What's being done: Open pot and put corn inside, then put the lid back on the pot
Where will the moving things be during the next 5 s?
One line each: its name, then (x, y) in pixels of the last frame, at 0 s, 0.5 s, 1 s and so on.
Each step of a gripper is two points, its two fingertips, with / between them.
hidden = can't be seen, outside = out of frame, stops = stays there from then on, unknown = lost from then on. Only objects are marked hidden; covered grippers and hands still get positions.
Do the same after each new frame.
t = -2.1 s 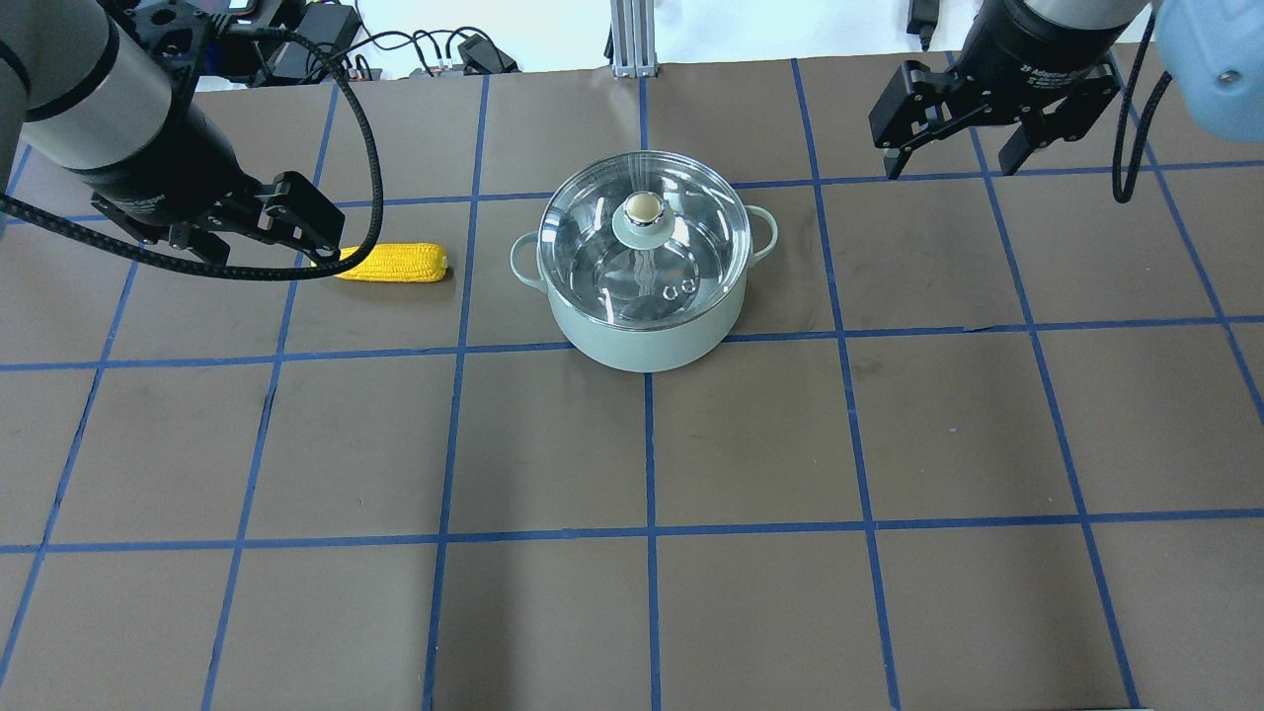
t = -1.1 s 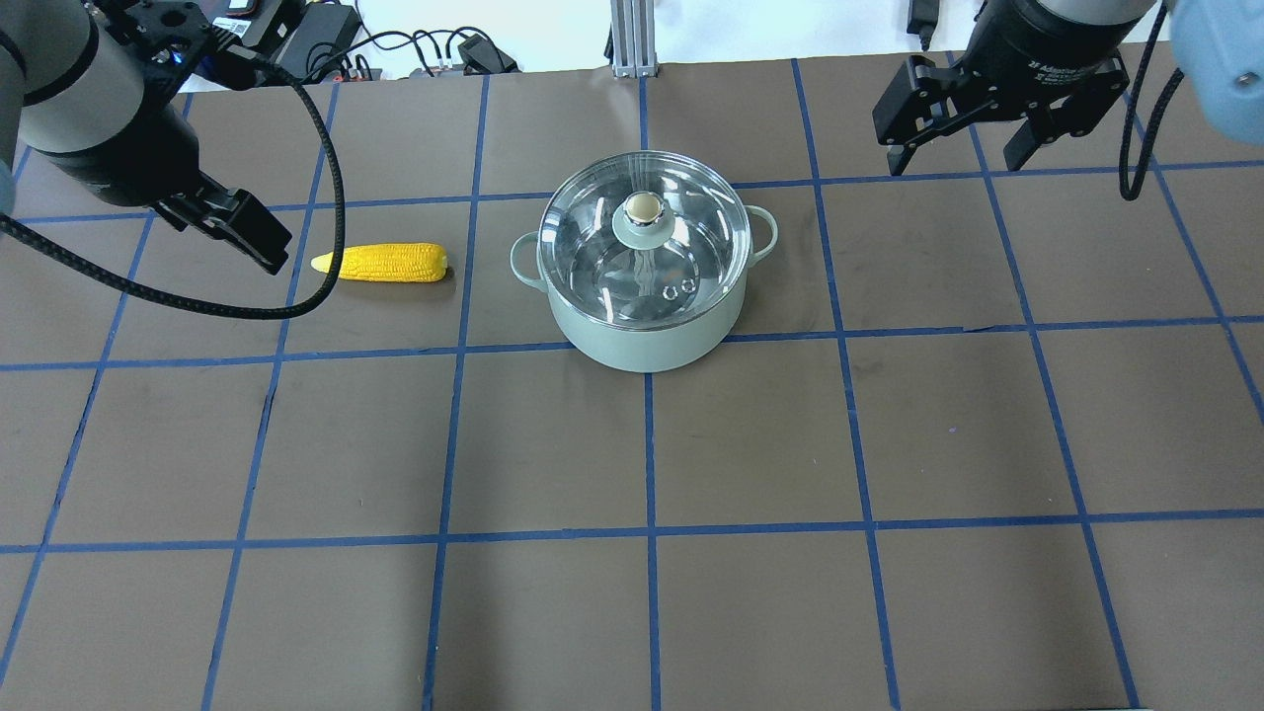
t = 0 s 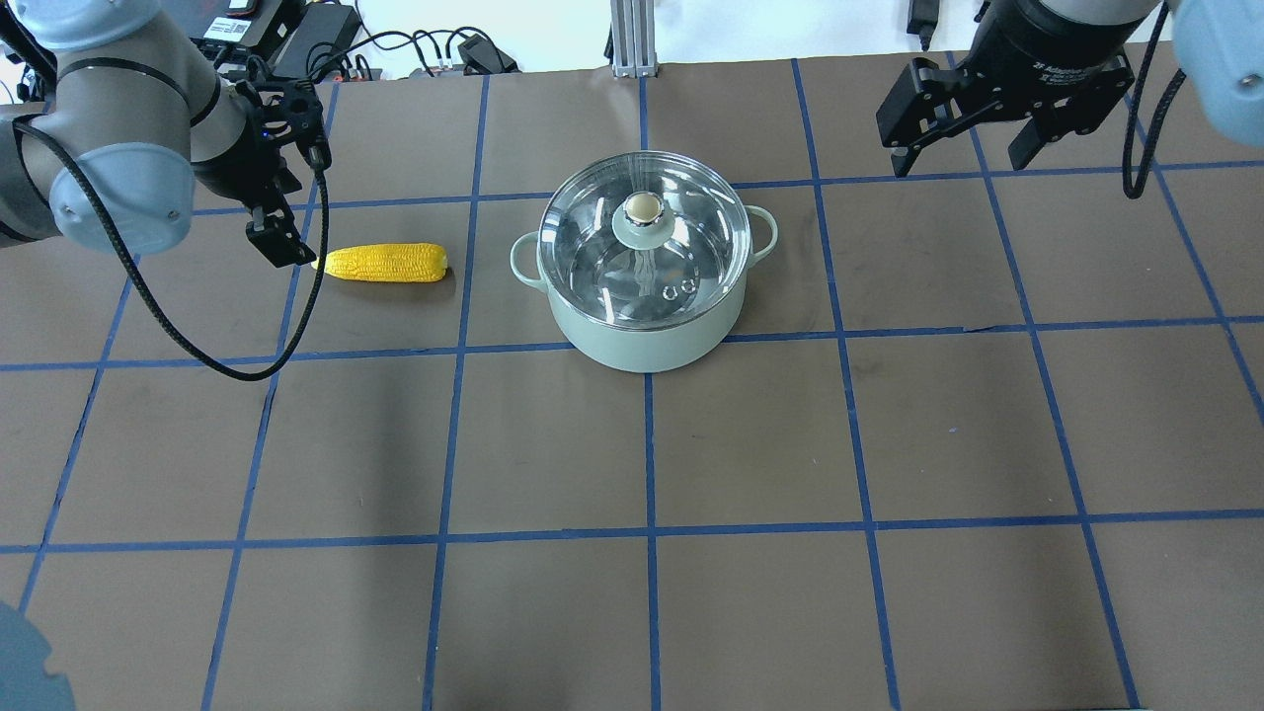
yellow corn cob: (381, 263) (381, 263) (381, 263) (381, 263) (381, 263) (366, 259) (338, 254) (307, 243) (318, 236) (383, 213) (490, 188)
glass pot lid with knob: (644, 239) (644, 239) (644, 239) (644, 239) (644, 239) (644, 239) (644, 239) (644, 239) (659, 220) (785, 223) (925, 233)
robot's left gripper: (285, 190)/(300, 256) (316, 205)/(321, 267) (347, 215)/(351, 274) (361, 231)/(363, 287) (368, 243)/(370, 297) (358, 253)/(360, 289) (320, 246)/(320, 273) (288, 237)/(288, 261) (299, 229)/(298, 255) (364, 205)/(363, 233) (475, 173)/(476, 203)
robot's right gripper: (900, 168)/(1007, 162) (897, 179)/(1003, 174) (875, 160)/(976, 158) (698, 155)/(783, 159) (595, 191)/(674, 204) (597, 203)/(676, 207) (603, 210)/(677, 214) (623, 213)/(664, 215) (635, 184)/(679, 188) (753, 184)/(808, 185) (915, 187)/(977, 187)

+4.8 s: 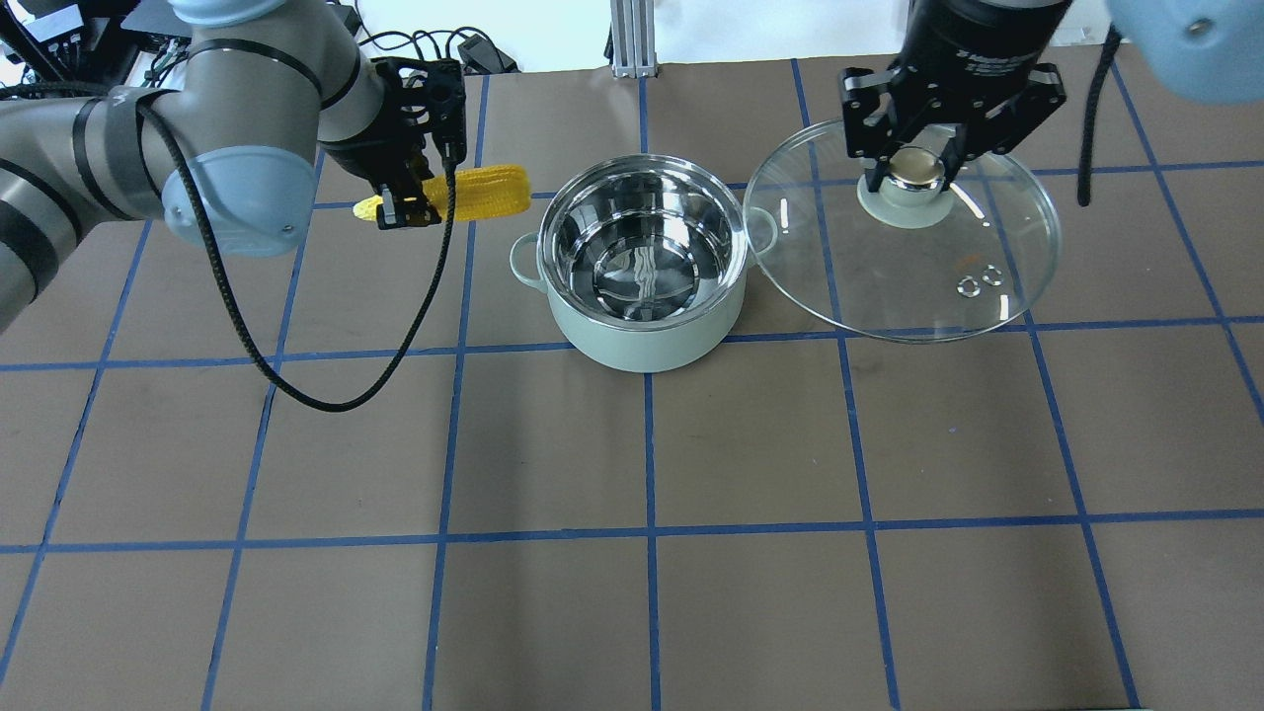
yellow corn cob: (444, 198) (558, 174) (613, 200) (639, 220) (642, 237) (644, 253) stops
glass pot lid with knob: (903, 229) (958, 239) (958, 235) (958, 233) (958, 232) (951, 228) (859, 194) (746, 192) (662, 210) (651, 222) (641, 234)
robot's left gripper: (429, 188)/(430, 217) (540, 166)/(542, 195) (615, 193)/(619, 221) (611, 208)/(615, 235) (606, 190)/(617, 242) (585, 148)/(603, 219) (453, 107)/(491, 176) (267, 120)/(335, 165) (193, 144)/(284, 166) (195, 161)/(293, 158) (192, 177)/(293, 162)
robot's right gripper: (873, 184)/(933, 183) (930, 190)/(991, 190) (931, 186)/(993, 186) (932, 185)/(993, 185) (933, 186)/(994, 186) (930, 183)/(992, 183) (864, 139)/(920, 137) (694, 161)/(742, 160) (638, 178)/(683, 180) (627, 195)/(669, 196) (622, 207)/(664, 208)

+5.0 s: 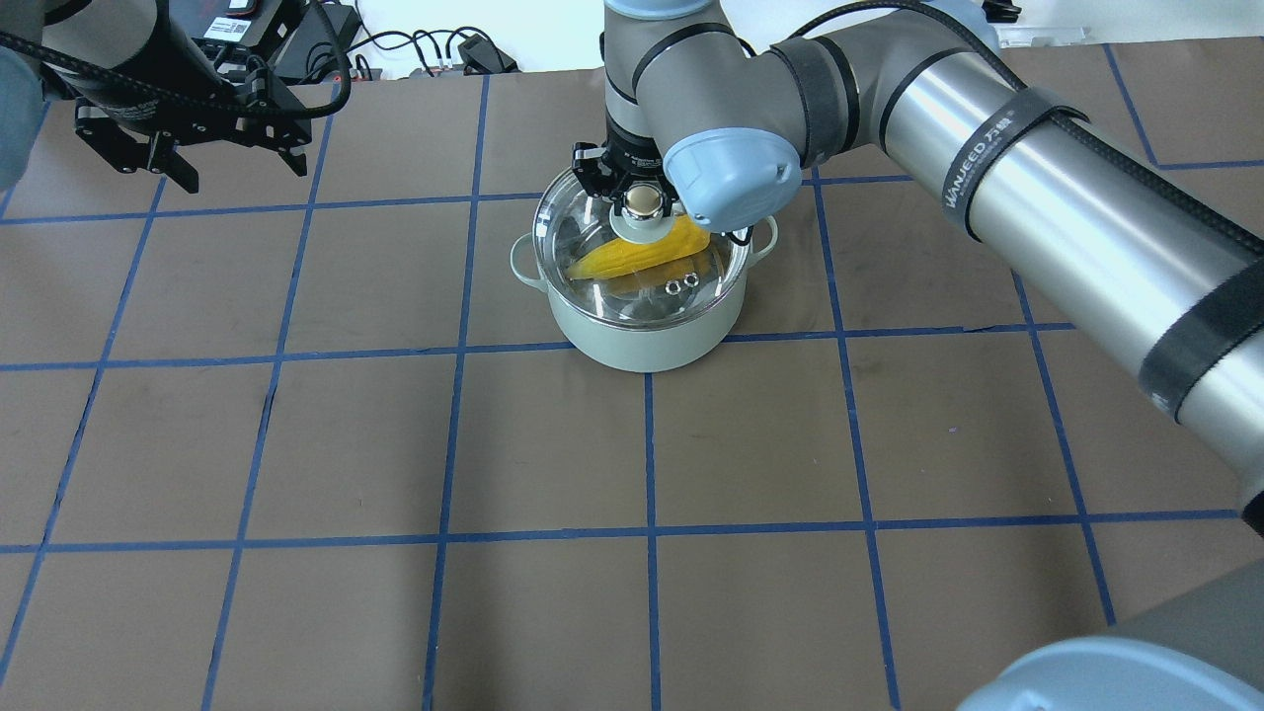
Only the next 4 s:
robot's left gripper: (193, 180)/(293, 165) (204, 195)/(304, 175) (210, 203)/(308, 184) stops
robot's right gripper: (621, 208)/(664, 210) (618, 215)/(660, 216) (618, 219)/(660, 219) (624, 217)/(665, 217) (626, 214)/(667, 214) (624, 214)/(665, 213) (615, 201)/(693, 199) (722, 171)/(814, 175) (856, 203)/(968, 202)

